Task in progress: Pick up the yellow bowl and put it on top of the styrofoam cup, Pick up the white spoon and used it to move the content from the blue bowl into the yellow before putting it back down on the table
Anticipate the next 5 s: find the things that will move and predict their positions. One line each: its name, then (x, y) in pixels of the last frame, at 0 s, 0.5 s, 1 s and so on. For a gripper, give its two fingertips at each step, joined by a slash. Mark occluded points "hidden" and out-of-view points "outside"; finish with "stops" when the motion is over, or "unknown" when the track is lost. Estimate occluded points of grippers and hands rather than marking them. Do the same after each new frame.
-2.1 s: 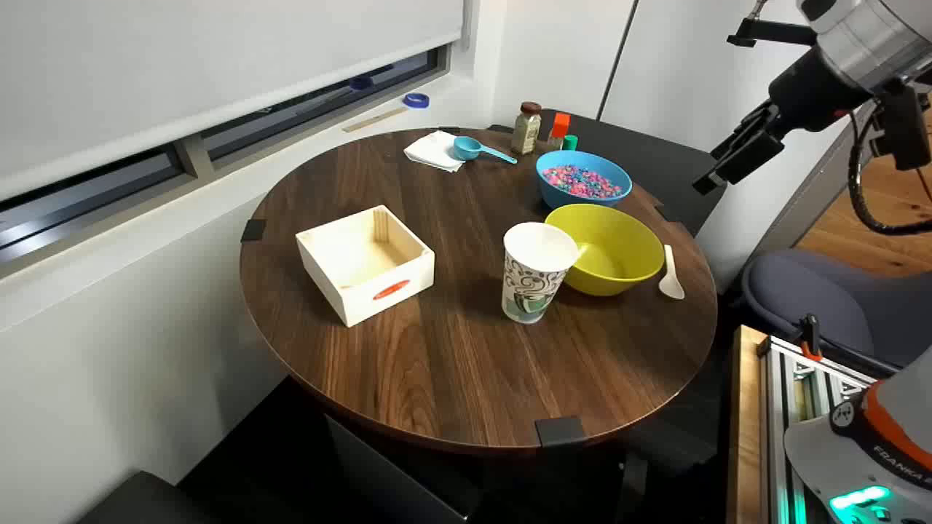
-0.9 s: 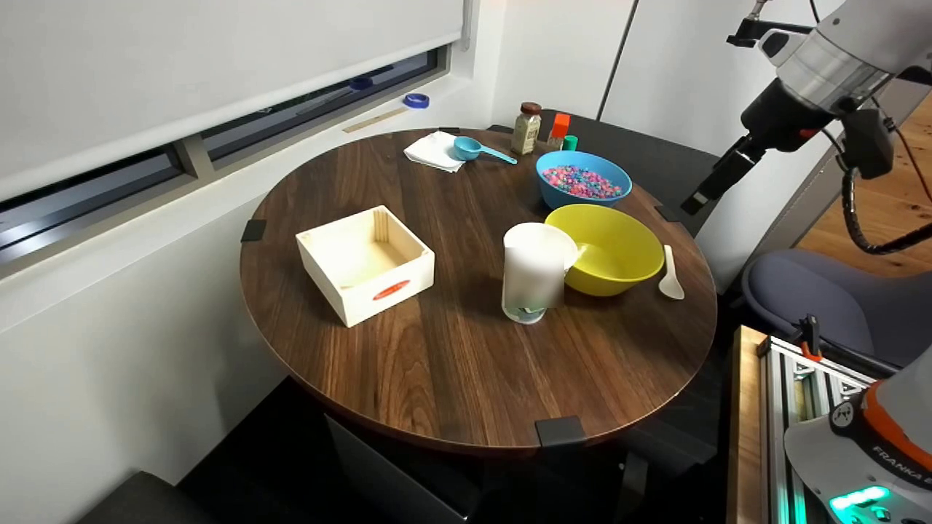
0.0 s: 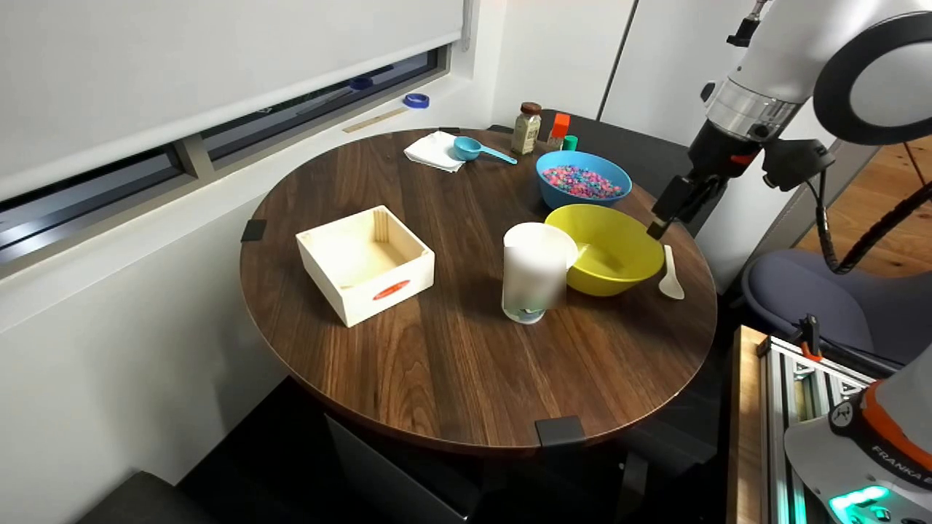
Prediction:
gripper: (681, 221)/(654, 236) (668, 223)/(638, 234) (656, 235)/(630, 242) (641, 242)/(633, 244) (637, 240)/(634, 241) (634, 233)/(632, 235) (637, 216)/(635, 217) (638, 212)/(636, 213) (646, 221)/(634, 226) (641, 230)/(624, 234) (628, 242)/(616, 241)

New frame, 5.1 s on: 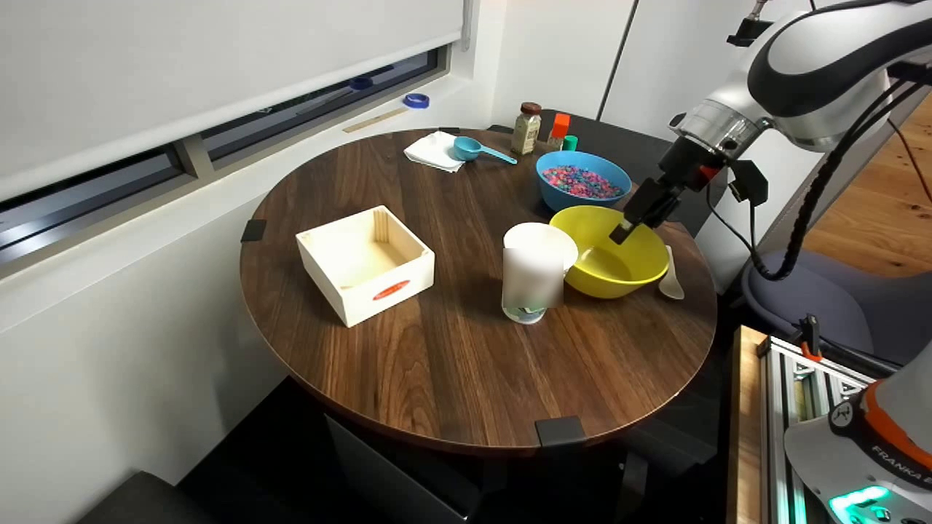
yellow bowl: (609, 252) (605, 252) (609, 247) (611, 231) (610, 208) (607, 185) (603, 170) (601, 167) (585, 189) (562, 202) (556, 207)
gripper: (626, 243)/(615, 242) (615, 249)/(613, 248) (618, 250)/(617, 250) (620, 232)/(619, 232) (617, 206)/(616, 206) (612, 183)/(611, 183) (602, 168)/(602, 168) (600, 158)/(600, 157) (581, 184)/(581, 185) (563, 191)/(563, 191) (556, 199)/(555, 199)

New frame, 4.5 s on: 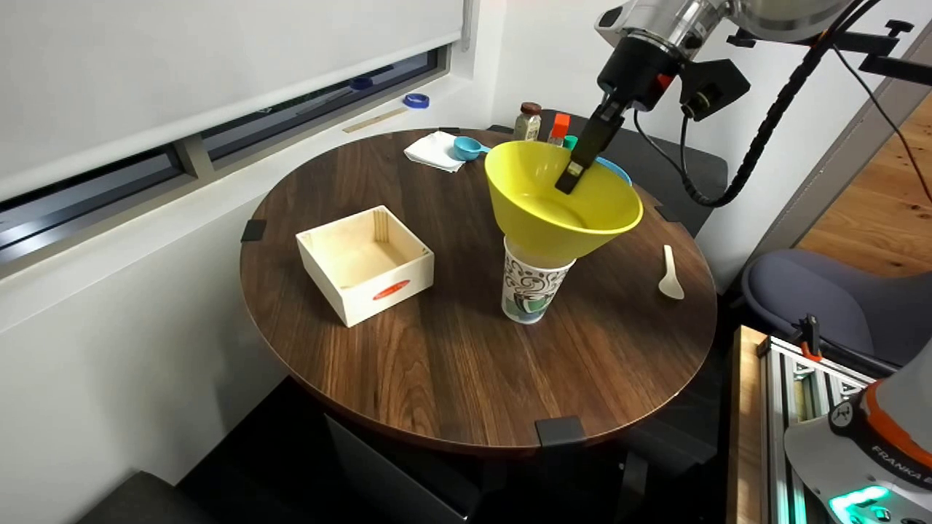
gripper: (562, 191)/(562, 192) (555, 199)/(555, 199) (556, 206)/(556, 207) (556, 207)/(556, 208) (555, 206)/(555, 206) (555, 205)/(555, 206) (557, 204)/(554, 206) (565, 187)/(561, 190) (593, 173)/(582, 177) (597, 170)/(585, 173) (631, 165)/(600, 161)

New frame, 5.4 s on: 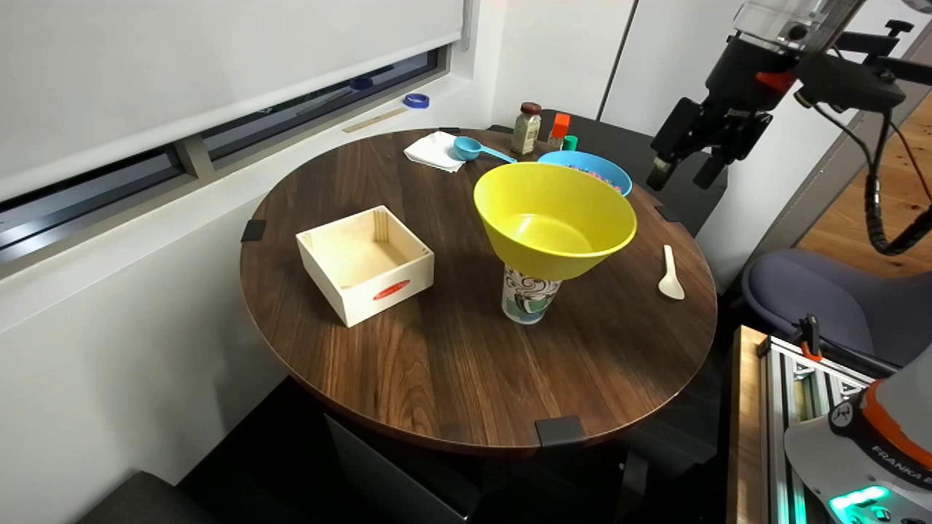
white spoon: (670, 277) (670, 277) (670, 277) (670, 277) (670, 277) (670, 277) (670, 264) (668, 233) (667, 202) (662, 173) (651, 148)
gripper: (697, 186)/(654, 188) (708, 189)/(665, 190) (720, 215)/(670, 213) (730, 247)/(678, 242) (711, 254)/(661, 249) (692, 265)/(648, 261) (673, 266)/(656, 264) (666, 264)/(660, 264) (657, 213)/(651, 211) (670, 145)/(663, 144) (654, 122)/(647, 121)

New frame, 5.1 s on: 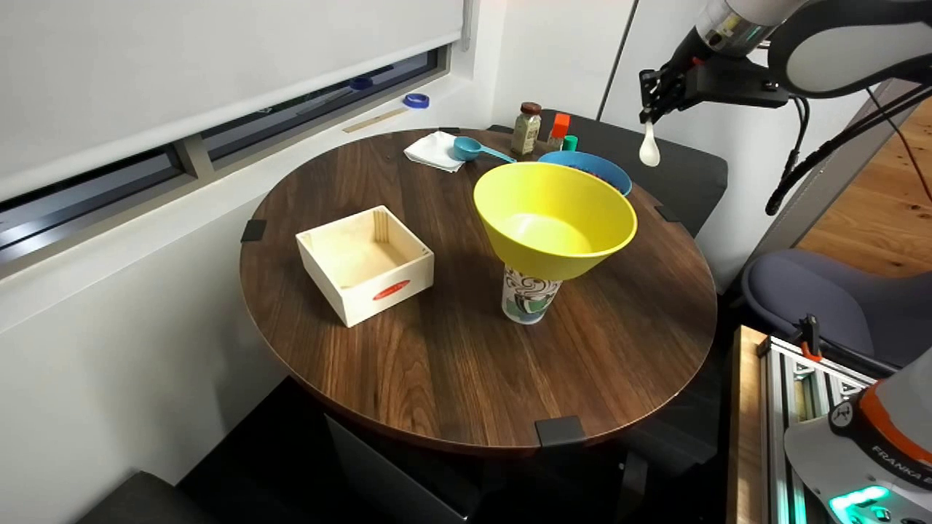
white spoon: (650, 144) (617, 146) (598, 157) (588, 167) (583, 172) (584, 171) (586, 171) (595, 168) (600, 166) (597, 148) (592, 126)
gripper: (649, 120)/(643, 119) (617, 119)/(611, 118) (601, 132)/(595, 131) (588, 150)/(582, 150) (583, 156)/(577, 155) (581, 162)/(575, 161) (589, 160)/(584, 158) (599, 162)/(593, 160) (604, 158)/(598, 155) (600, 142)/(594, 139) (595, 112)/(589, 109)

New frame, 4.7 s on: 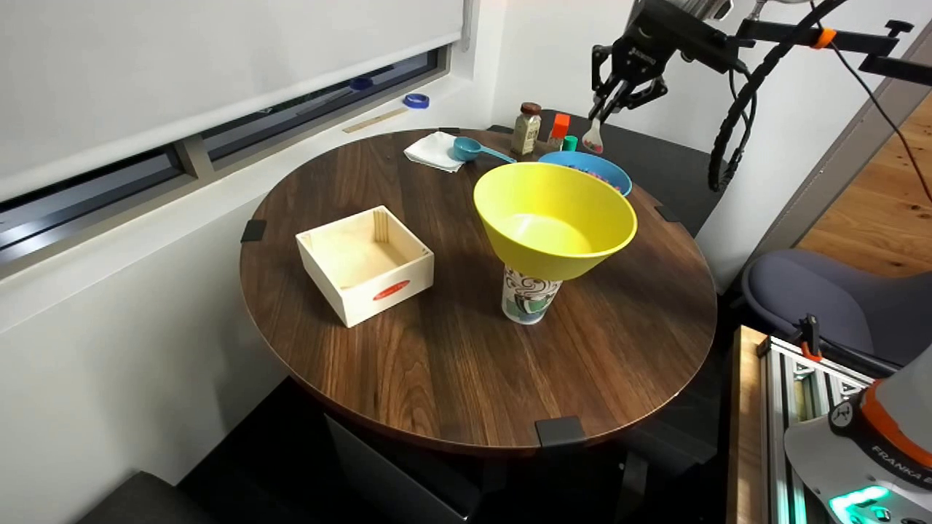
white spoon: (594, 131) (590, 121) (576, 108) (565, 109) (556, 114) (553, 115) (557, 132) (557, 121) (544, 103) (529, 91) (529, 76)
spoonful of colored beads: (593, 147) (591, 139) (580, 129) (571, 131) (565, 137) (564, 141) (572, 163) (571, 154) (556, 175) (539, 228) (540, 231)
gripper: (598, 122)/(592, 119) (592, 111)/(585, 108) (574, 101)/(566, 98) (561, 89)/(552, 85) (553, 95)/(545, 93) (550, 92)/(541, 90) (542, 111)/(534, 111) (553, 94)/(544, 96) (528, 59)/(519, 62) (514, 39)/(504, 43) outside/(494, 4)

